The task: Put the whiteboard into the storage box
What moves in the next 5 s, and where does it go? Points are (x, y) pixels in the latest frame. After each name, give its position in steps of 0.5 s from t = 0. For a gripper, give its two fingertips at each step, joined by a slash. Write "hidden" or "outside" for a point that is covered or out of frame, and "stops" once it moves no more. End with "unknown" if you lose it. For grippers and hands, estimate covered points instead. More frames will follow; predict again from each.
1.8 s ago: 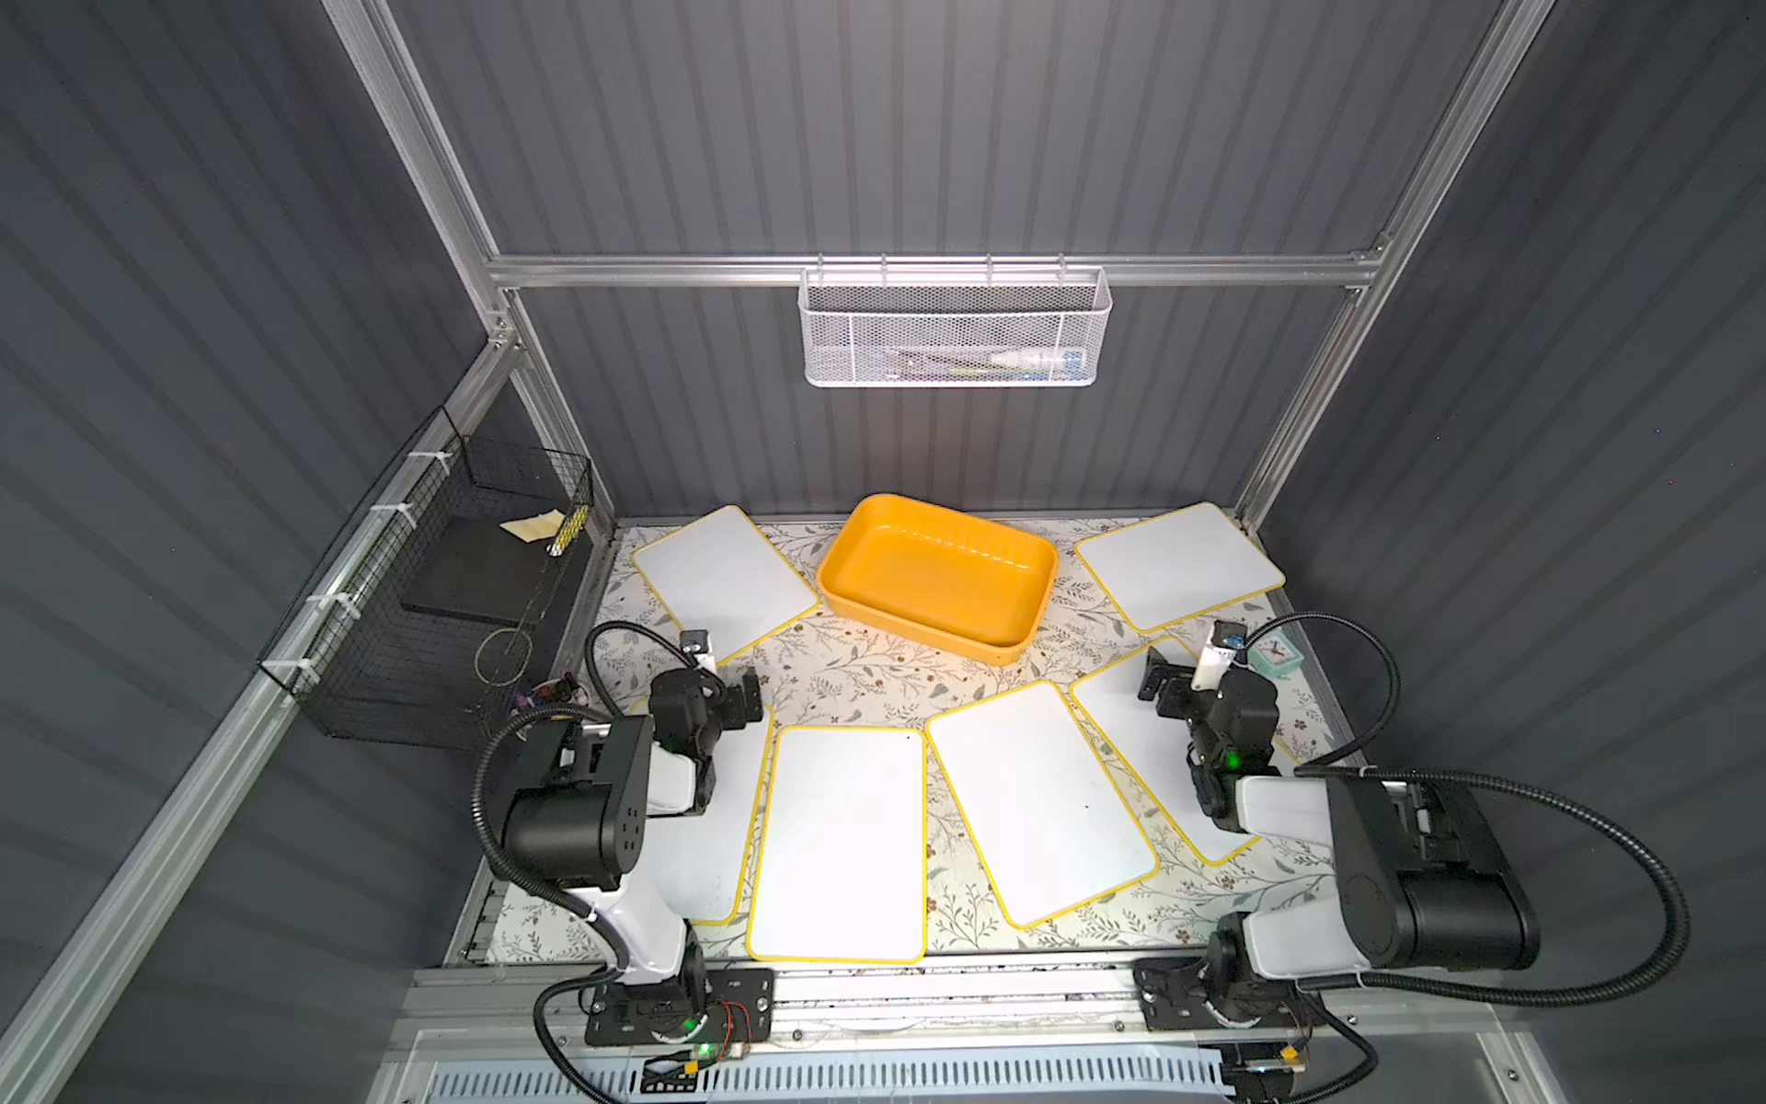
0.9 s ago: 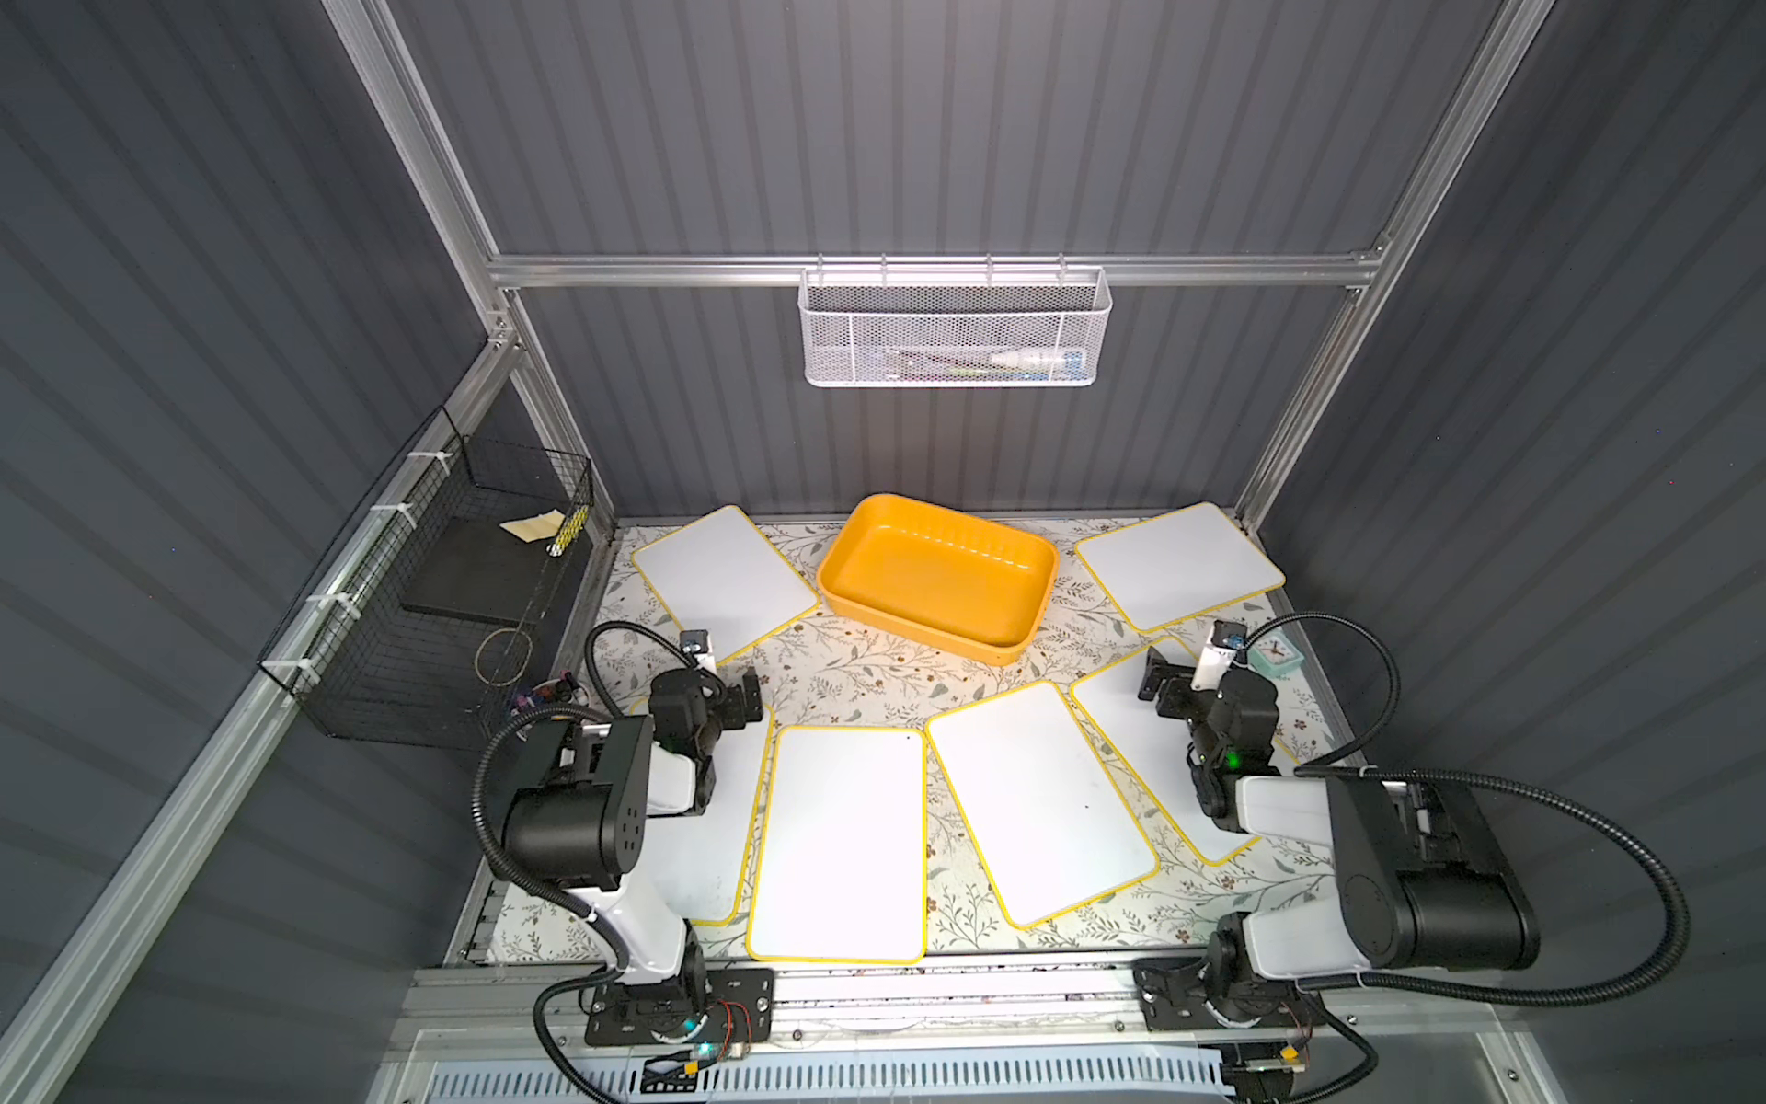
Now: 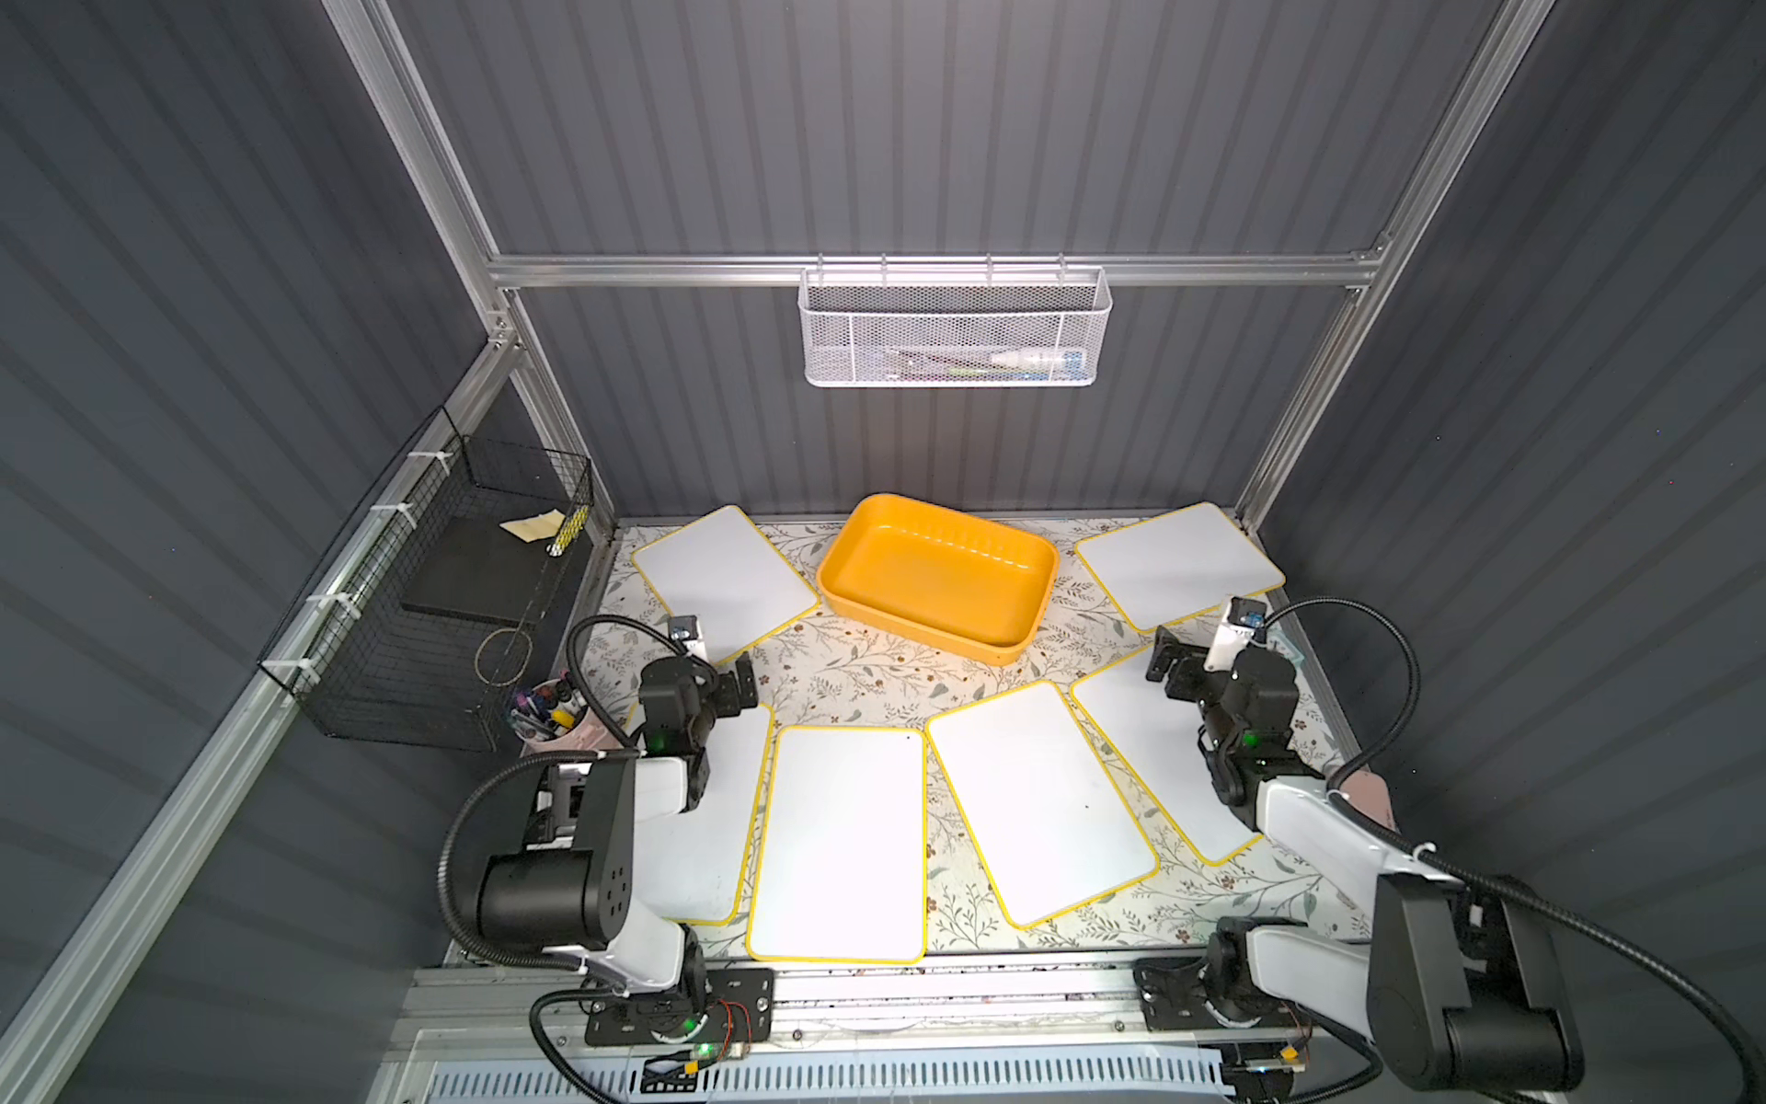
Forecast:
robot's left gripper: (680, 663)/(744, 657) (705, 663)/(763, 644) (853, 665)/(904, 667) (935, 688)/(983, 704) (966, 689)/(1012, 708) (954, 705)/(1002, 727) (939, 719)/(990, 741) (925, 701)/(983, 719) (927, 806)/(988, 812) (962, 803)/(1026, 806) (963, 791)/(1028, 795)
robot's right gripper: (1163, 629)/(1231, 639) (1131, 647)/(1183, 670) (1074, 758)/(1118, 796) (1068, 847)/(1120, 897) (1068, 838)/(1115, 891) (1070, 813)/(1116, 866) (1078, 804)/(1129, 854) (1073, 749)/(1136, 777) (1051, 716)/(1111, 727) stops

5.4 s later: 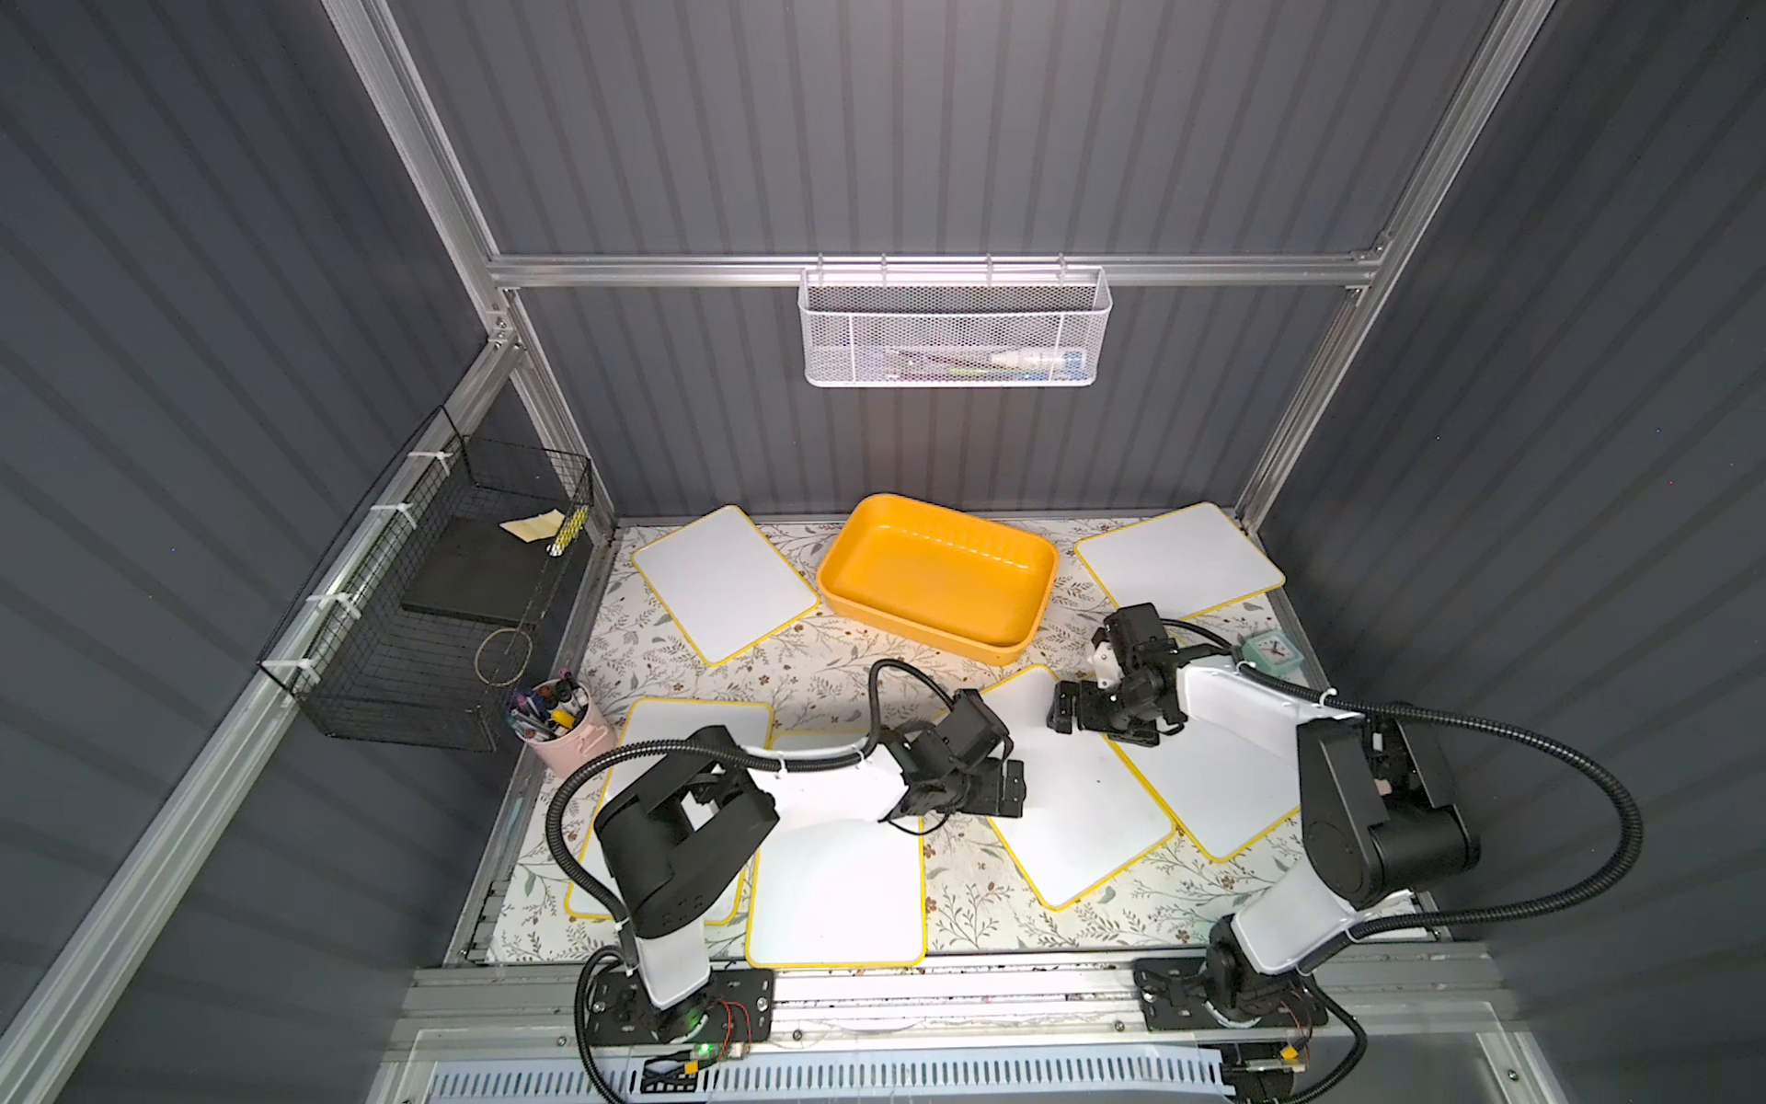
yellow-edged whiteboard: (1062, 784) (1062, 784) (1062, 784) (1056, 787) (1044, 791) (1039, 790) (1042, 788) (1049, 787) (1049, 784) (1029, 782) (1017, 781)
robot's left gripper: (955, 787)/(1021, 791) (927, 789)/(993, 792) (904, 767)/(973, 767) (865, 752)/(934, 746) (829, 753)/(898, 742) (854, 784)/(921, 772) (925, 801)/(990, 792) (948, 803)/(1012, 793) (960, 794)/(1023, 784) (942, 787)/(1004, 776) (937, 784)/(1000, 773)
robot's right gripper: (1048, 718)/(1106, 726) (1045, 720)/(1101, 729) (1018, 736)/(1075, 743) (946, 786)/(1003, 793) (904, 786)/(959, 796) (963, 721)/(1016, 736) (1037, 712)/(1095, 724) (1048, 731)/(1107, 742) (1044, 730)/(1100, 743) (1035, 734)/(1083, 754) (1034, 731)/(1077, 753)

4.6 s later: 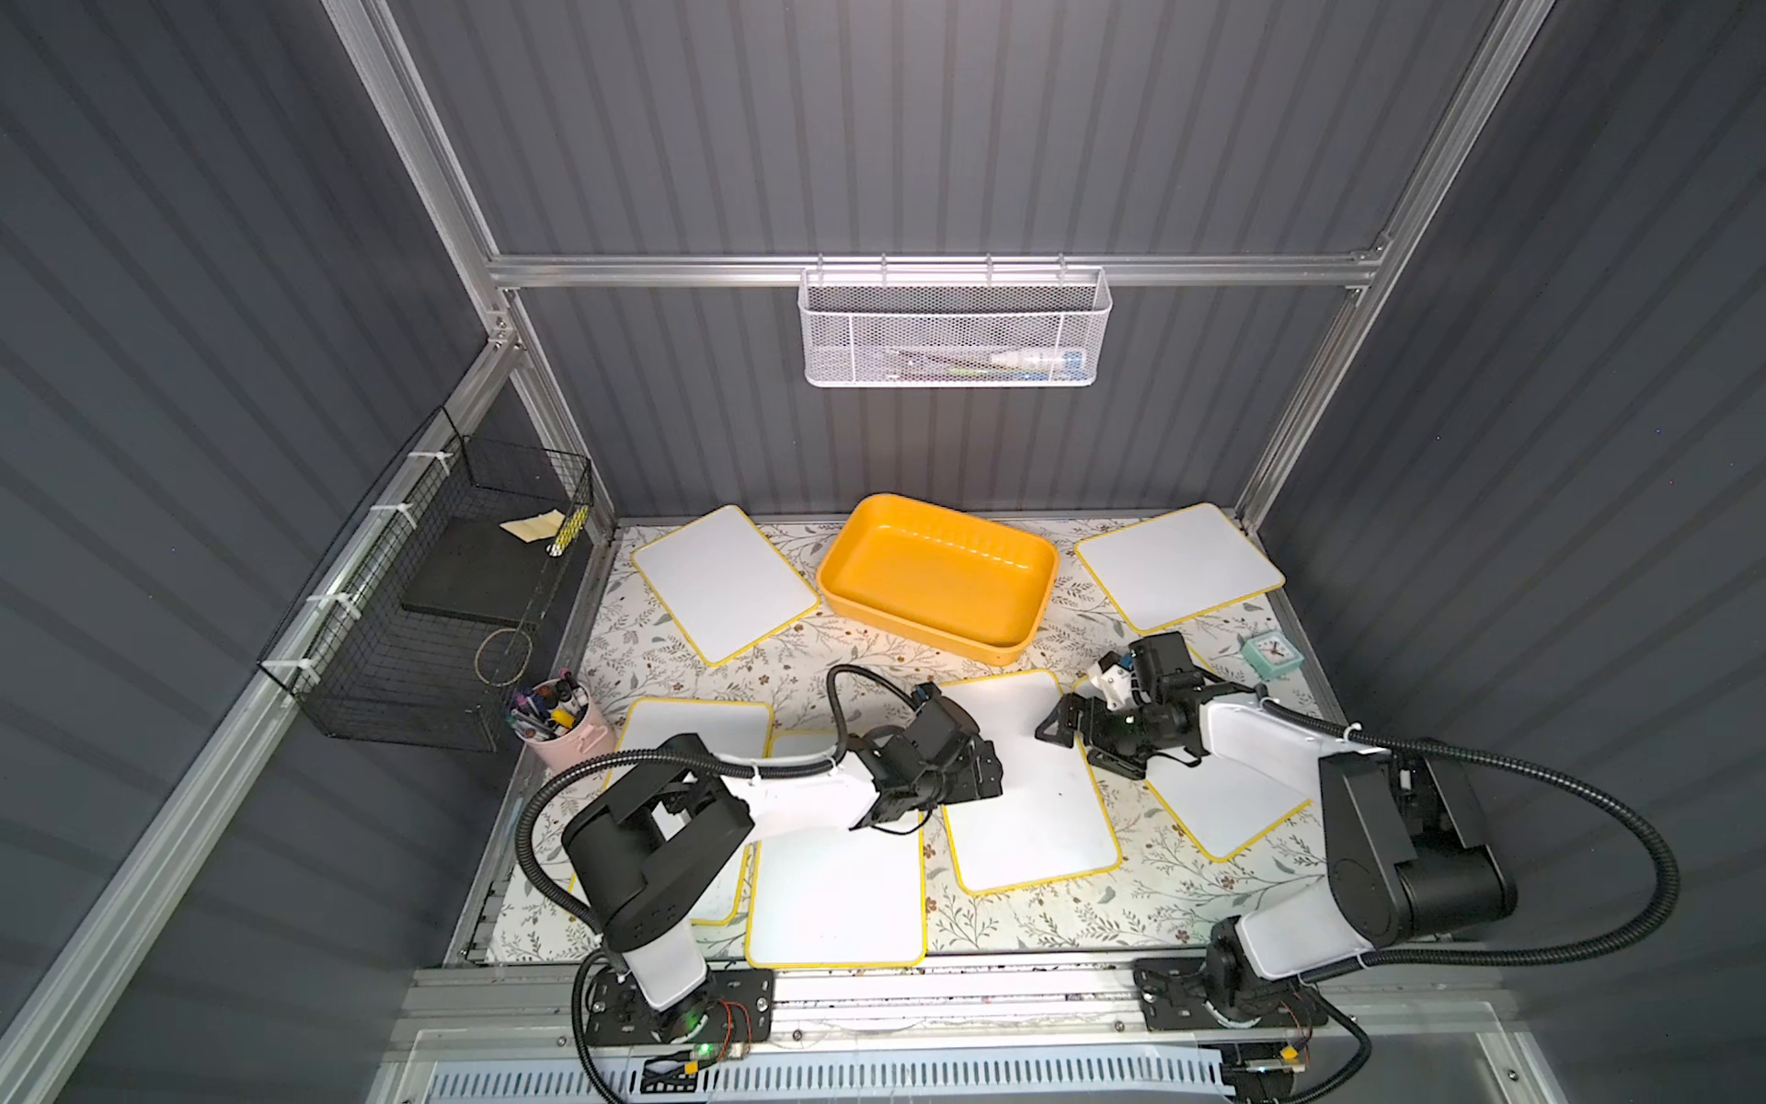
yellow-edged whiteboard: (1024, 781) (1015, 781) (1011, 788) (1007, 794) (1007, 786) (1016, 789) (1018, 782) (1016, 772) (1017, 770) (1009, 771) (989, 771)
robot's left gripper: (939, 785)/(1002, 774) (936, 784)/(998, 772) (933, 780)/(995, 768) (933, 779)/(995, 767) (935, 779)/(993, 766) (941, 784)/(992, 768) (957, 786)/(996, 772) (988, 755)/(1015, 746) (976, 740)/(994, 738) (976, 747)/(984, 746) (959, 738)/(962, 738)
robot's right gripper: (1034, 732)/(1080, 754) (1035, 735)/(1077, 757) (1041, 762)/(1079, 793) (1048, 752)/(1081, 789) (1047, 741)/(1080, 775) (1050, 738)/(1084, 769) (1048, 740)/(1083, 769) (1036, 760)/(1066, 790) stops

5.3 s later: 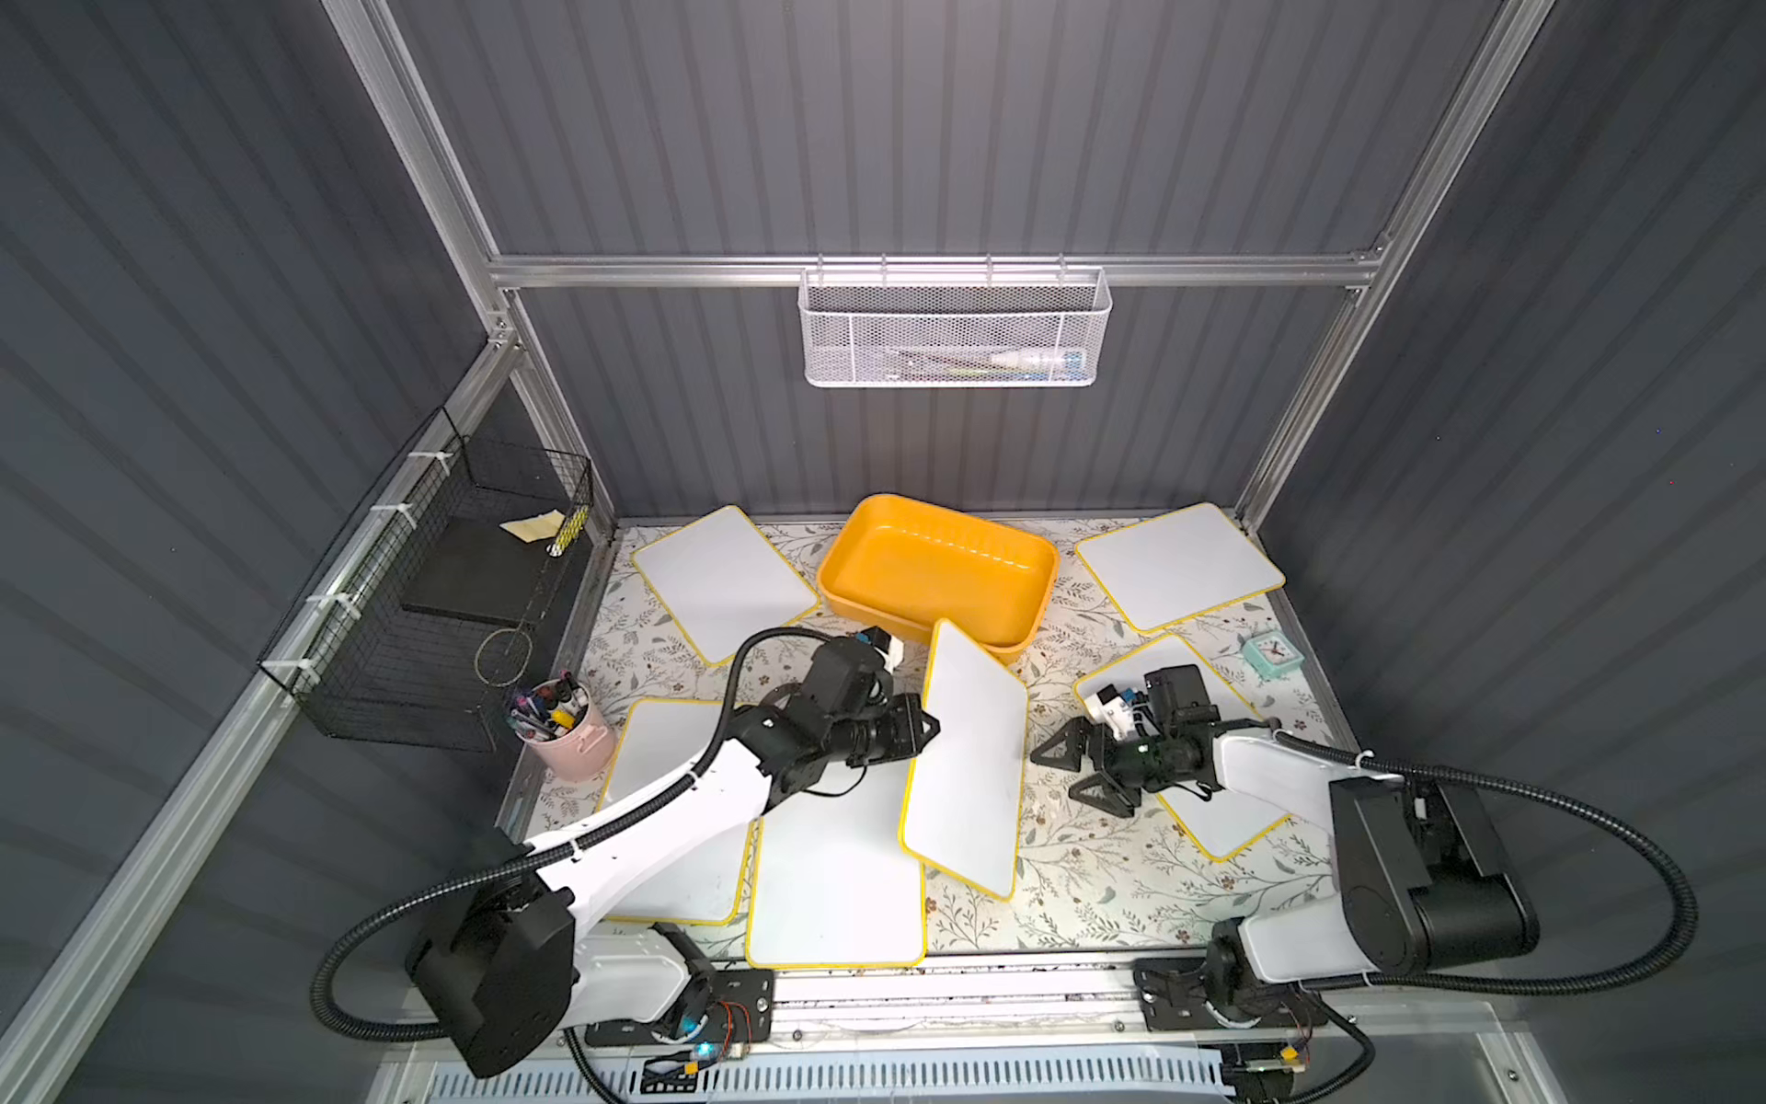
yellow-edged whiteboard: (968, 759) (968, 731) (960, 671) (914, 609) (887, 581) (901, 562) (916, 561) (923, 564) (921, 561) (931, 578) (936, 583)
robot's left gripper: (934, 726)/(936, 726) (931, 703)/(934, 703) (919, 649)/(921, 649) (871, 601)/(873, 599) (846, 581)/(847, 579) (872, 568)/(873, 565) (901, 566)/(902, 563) (912, 565)/(913, 562) (917, 562)/(918, 559) (922, 586)/(929, 551) (927, 597)/(957, 554)
robot's right gripper: (1033, 756)/(1066, 786) (1030, 749)/(1064, 779) (1028, 746)/(1063, 776) (1021, 742)/(1057, 769) (1021, 745)/(1065, 759) (1026, 749)/(1079, 749) stops

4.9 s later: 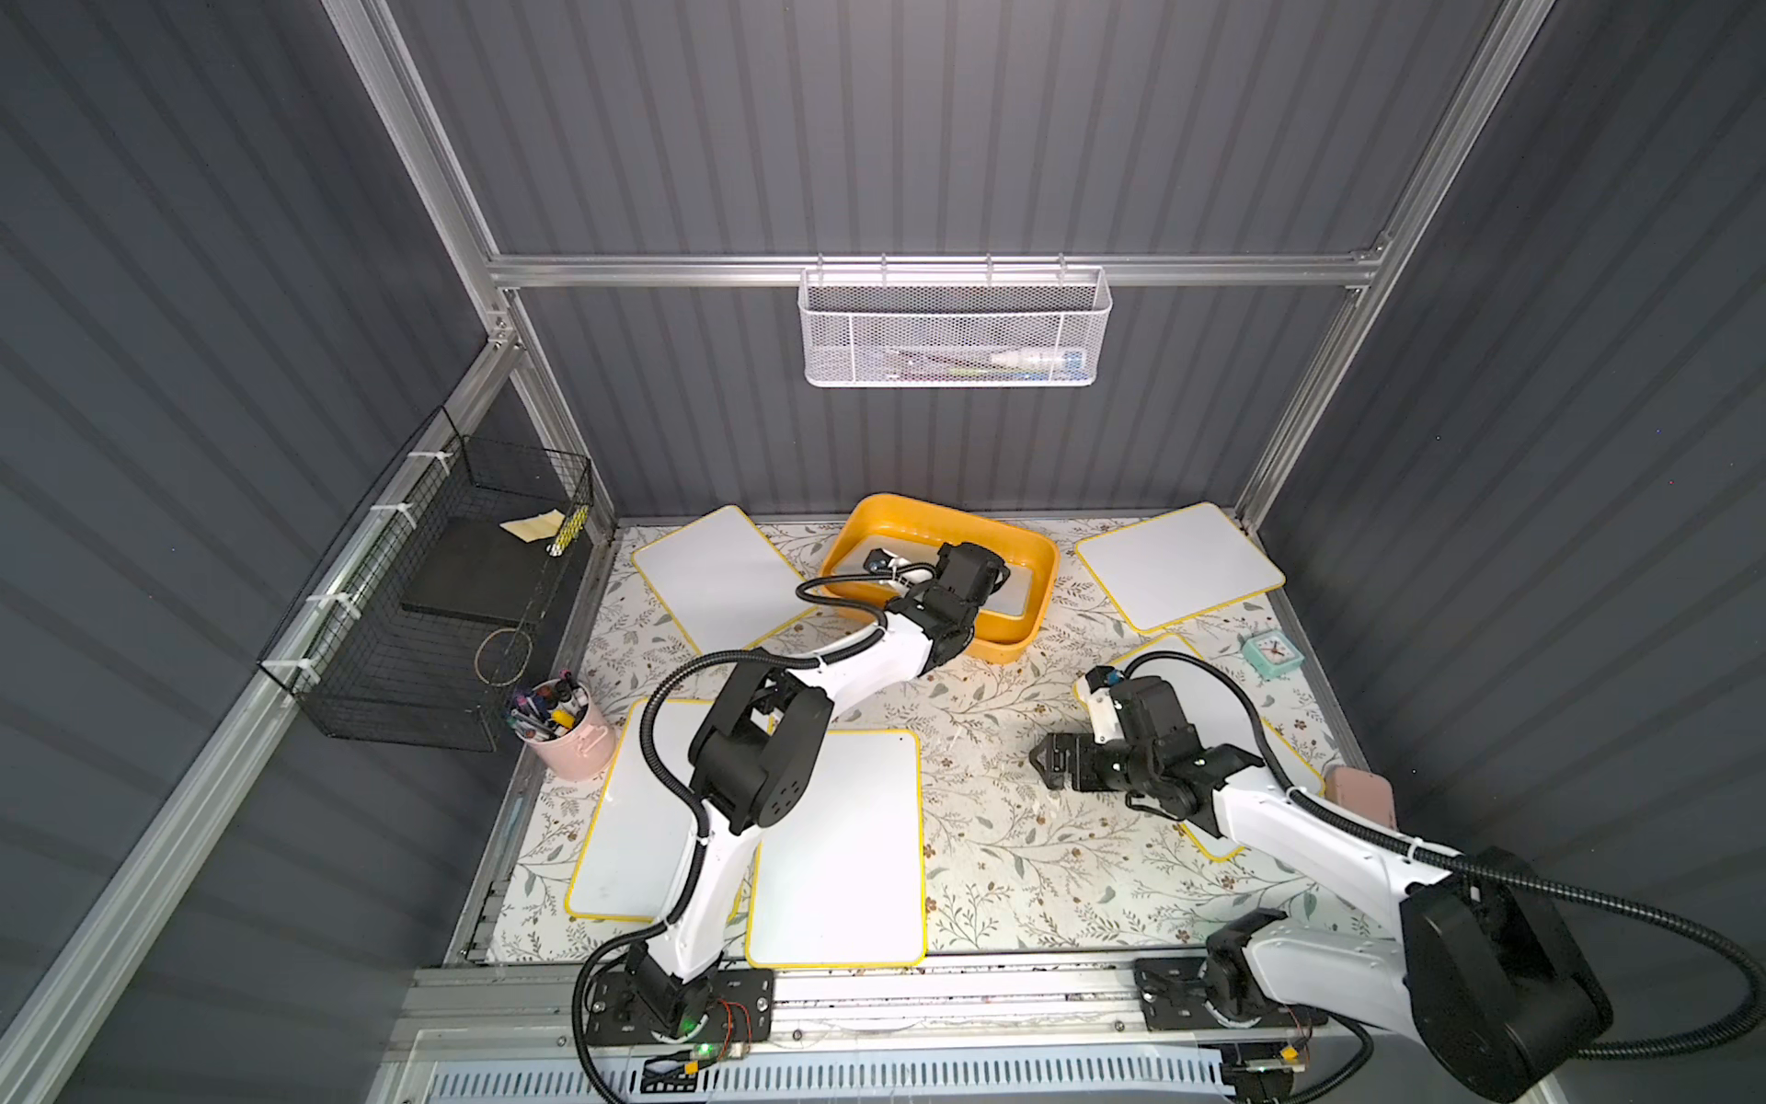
yellow-edged whiteboard: (839, 842) (839, 842) (839, 842) (839, 842) (839, 842) (839, 842) (842, 845) (883, 822) (905, 811) stops
robot's left gripper: (926, 598)/(953, 553) (919, 588)/(969, 559) (874, 630)/(933, 617) (829, 708)/(884, 693) (796, 723)/(848, 698) (794, 721)/(845, 695) (798, 717)/(848, 692) (802, 716)/(851, 691) (796, 732)/(848, 710) (800, 773)/(853, 752) (824, 807)/(877, 789)
robot's right gripper: (1031, 752)/(1086, 751) (1031, 752)/(1086, 750) (1027, 753)/(1082, 752) (984, 770)/(1040, 754) (908, 766)/(963, 734) (907, 791)/(960, 754) (915, 782)/(969, 748) (953, 752)/(1010, 726) (985, 743)/(1042, 722) (971, 752)/(1028, 741) (952, 781)/(1005, 788)

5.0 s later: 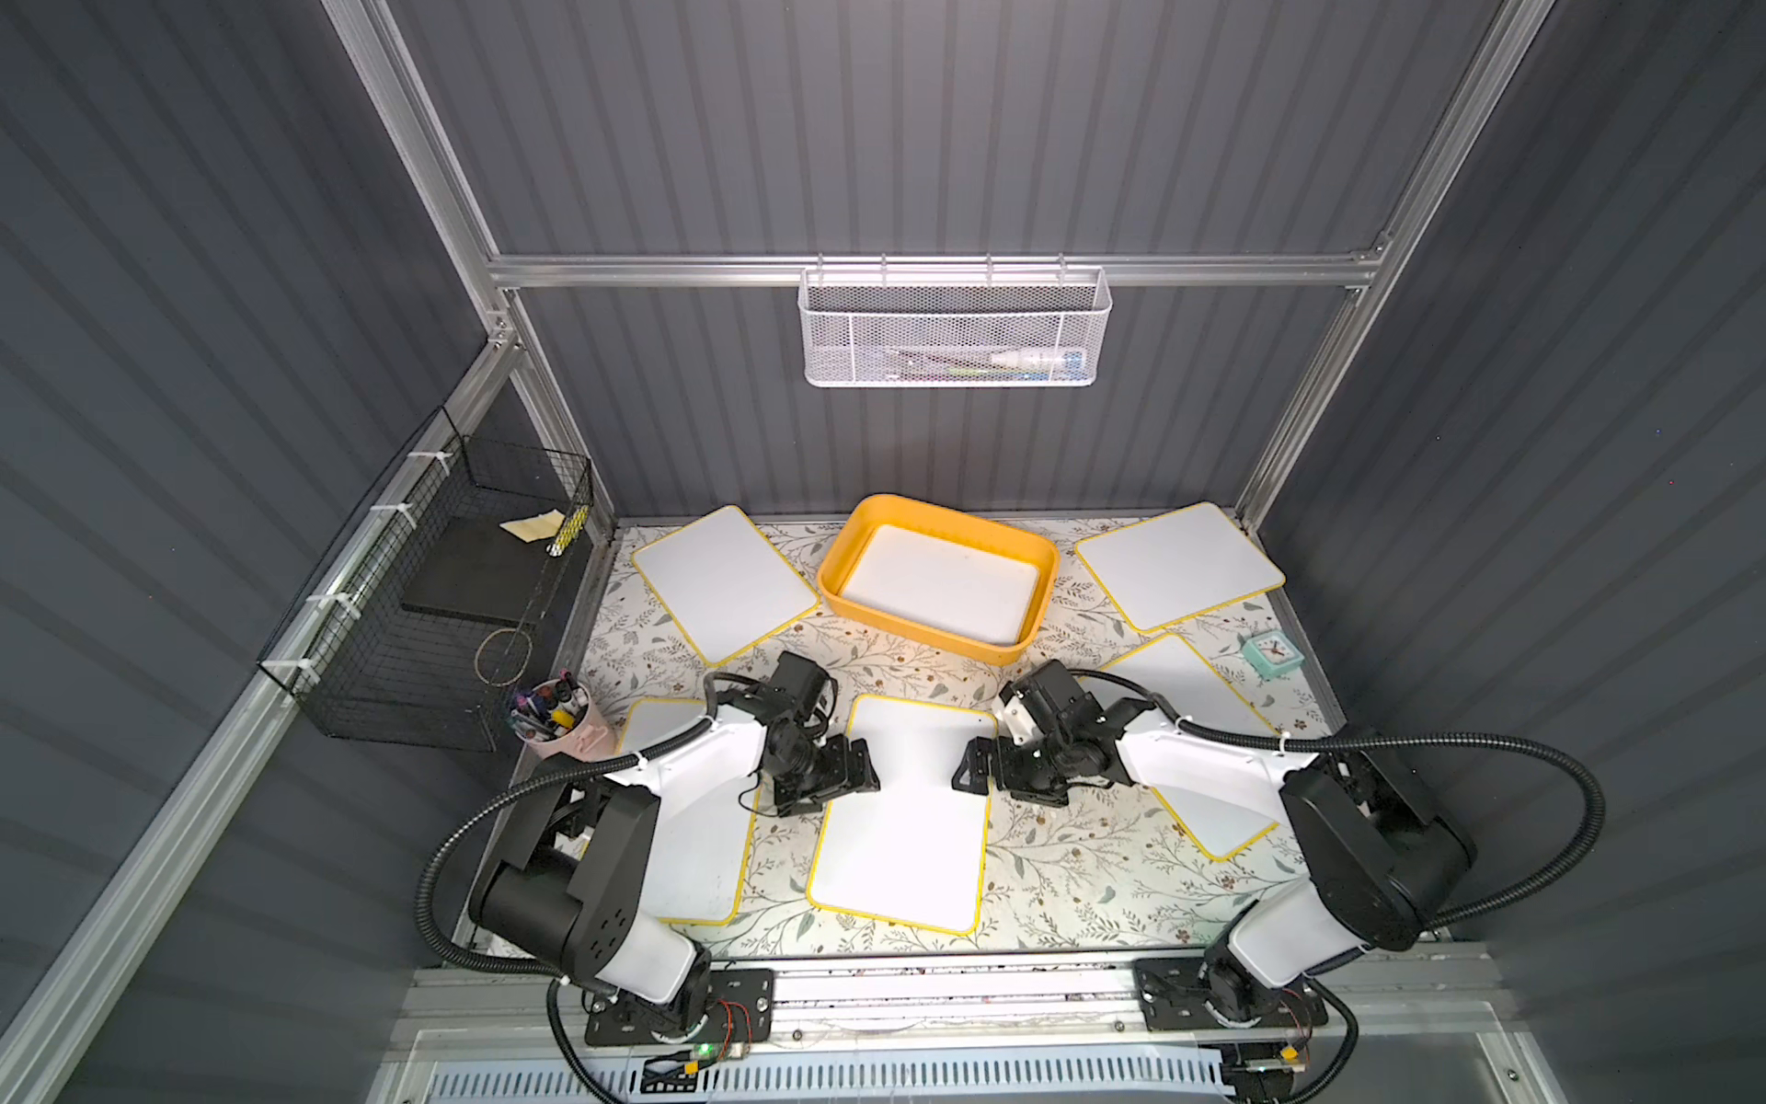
yellow-edged whiteboard: (905, 811) (919, 814) (924, 809) (924, 807) (926, 796) (929, 779) (928, 772) (925, 768) (905, 759) (883, 753) (869, 765)
robot's left gripper: (824, 807)/(877, 789) (838, 817)/(890, 797) (840, 816)/(891, 791) (840, 816)/(891, 792) (840, 818)/(890, 791) (854, 794)/(895, 768) (857, 788)/(891, 762) (853, 786)/(885, 760) (875, 708)/(898, 688) (868, 709)/(899, 693) (848, 727)/(888, 715)
robot's right gripper: (952, 781)/(1005, 788) (936, 760)/(983, 777) (937, 748)/(981, 767) (938, 742)/(980, 763) (940, 742)/(980, 763) (945, 714)/(984, 734) (943, 706)/(982, 724) (940, 705)/(977, 722) (917, 742)/(949, 761) (909, 765)/(939, 785) (907, 771)/(937, 791)

